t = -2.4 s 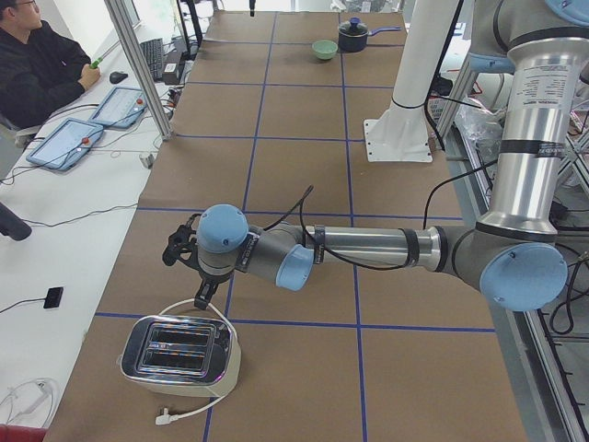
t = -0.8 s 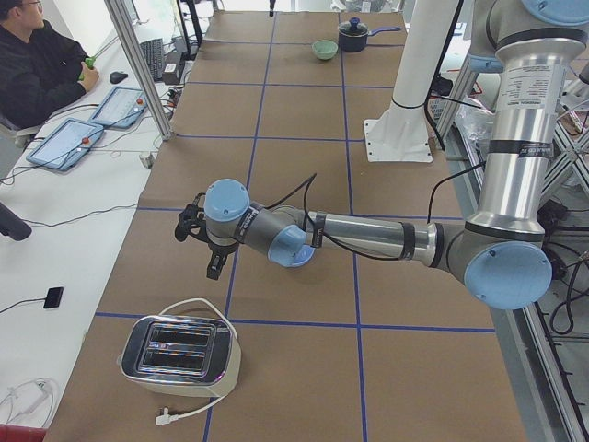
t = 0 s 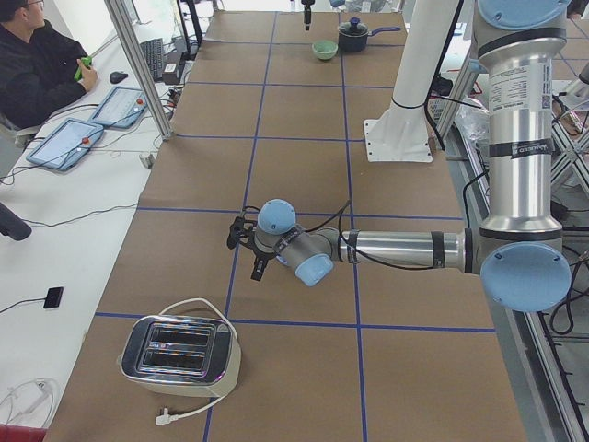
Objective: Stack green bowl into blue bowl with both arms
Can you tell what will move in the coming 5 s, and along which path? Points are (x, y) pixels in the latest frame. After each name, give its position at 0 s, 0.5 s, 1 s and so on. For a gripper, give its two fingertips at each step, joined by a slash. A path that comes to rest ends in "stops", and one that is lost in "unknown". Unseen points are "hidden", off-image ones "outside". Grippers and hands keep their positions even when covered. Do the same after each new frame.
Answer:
green bowl: (325, 50) (325, 50) (325, 50) (325, 50) (325, 50) (322, 50) (313, 51) (303, 51) (290, 50) (270, 49) (266, 53)
blue bowl: (294, 251) (294, 251) (294, 251) (294, 251) (293, 251) (290, 250) (282, 222) (272, 184) (267, 150) (280, 130) (285, 132)
robot's left gripper: (257, 274)/(265, 248) (271, 273)/(278, 248) (278, 272)/(286, 248) (280, 273)/(287, 250) (280, 273)/(287, 251) (282, 267)/(284, 261) (282, 259)/(282, 258) (264, 209)/(264, 208) (267, 161)/(267, 161) (280, 145)/(280, 144) (285, 146)/(285, 145)
robot's right gripper: (307, 32)/(306, 25) (314, 36)/(313, 30) (318, 42)/(316, 36) (319, 46)/(318, 39) (321, 47)/(319, 41) (320, 47)/(320, 45) (319, 47)/(319, 46) (309, 49)/(309, 49) (289, 46)/(289, 46) (272, 44)/(272, 44) (268, 49)/(268, 48)

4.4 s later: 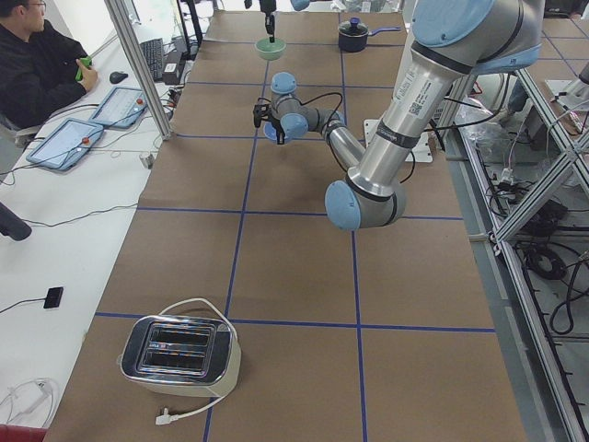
green bowl: (271, 49) (267, 53) (265, 59) (266, 67) (268, 76) (278, 97) (289, 117) (293, 125) (290, 124) (285, 122) (285, 123)
robot's left gripper: (279, 145)/(279, 144) (285, 145)/(285, 145) (288, 146)/(288, 145) (287, 146)/(288, 137) (262, 166)/(267, 146) (234, 209)/(246, 185) (219, 238)/(233, 211) (215, 245)/(229, 217) (214, 255)/(229, 226) (216, 263)/(231, 234) (217, 265)/(232, 235)
robot's right gripper: (273, 44)/(273, 44) (268, 48)/(269, 48) (267, 49)/(268, 48) (267, 50)/(267, 49) (271, 72)/(271, 72) (277, 100)/(278, 99) (291, 115)/(291, 114) (297, 120)/(297, 119) (290, 116)/(290, 115) (286, 115)/(286, 114) (285, 117)/(285, 116)

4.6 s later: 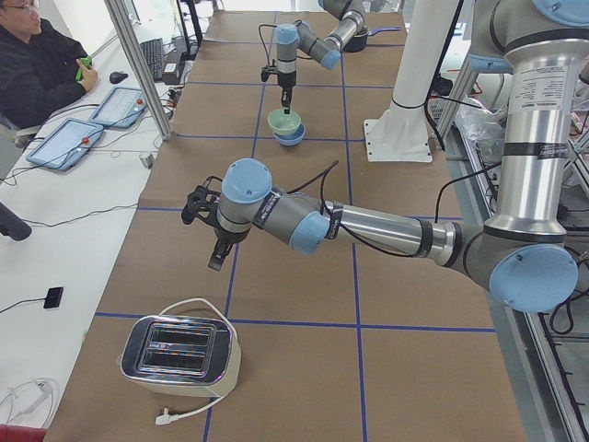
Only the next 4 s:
robot's left gripper: (217, 263)/(231, 234) (217, 265)/(232, 235) (221, 275)/(234, 244) (219, 278)/(232, 247) stops
robot's right gripper: (286, 115)/(286, 115) (285, 117)/(285, 116) (287, 119)/(287, 118) (288, 119)/(288, 119) (287, 120)/(288, 118) (267, 105)/(270, 96) (248, 57)/(250, 49) (252, 25)/(254, 18) (264, 13)/(265, 6)

